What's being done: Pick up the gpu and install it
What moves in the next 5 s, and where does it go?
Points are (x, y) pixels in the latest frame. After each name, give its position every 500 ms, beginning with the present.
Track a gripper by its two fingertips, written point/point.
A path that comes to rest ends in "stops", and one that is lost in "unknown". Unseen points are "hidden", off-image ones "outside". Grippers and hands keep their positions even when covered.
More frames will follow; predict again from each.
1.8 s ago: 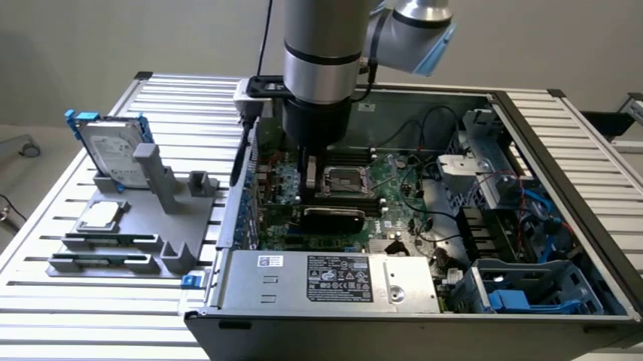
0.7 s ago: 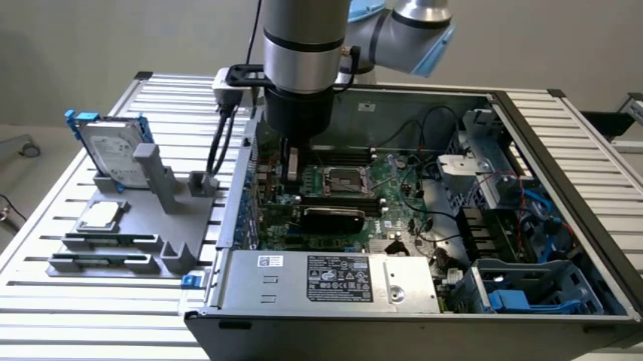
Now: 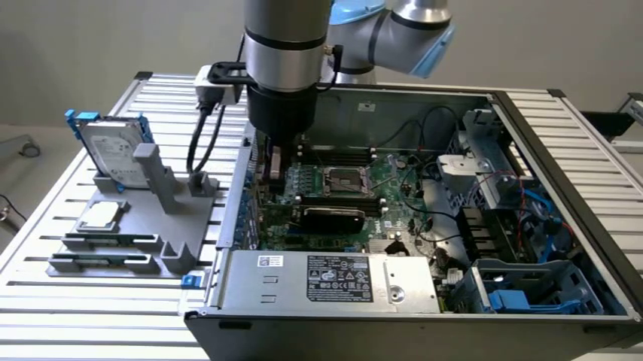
gripper: (277, 189)/(277, 190) (271, 190)/(271, 190) (269, 190)/(269, 190) stops

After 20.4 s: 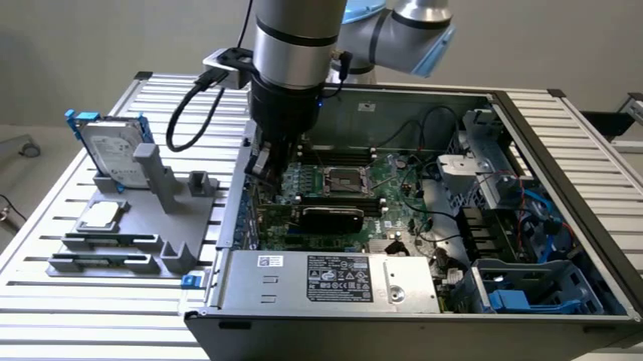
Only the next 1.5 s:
gripper: (272, 190)/(271, 190) (281, 189)/(280, 189) (284, 189)/(284, 189) (286, 190)/(286, 190)

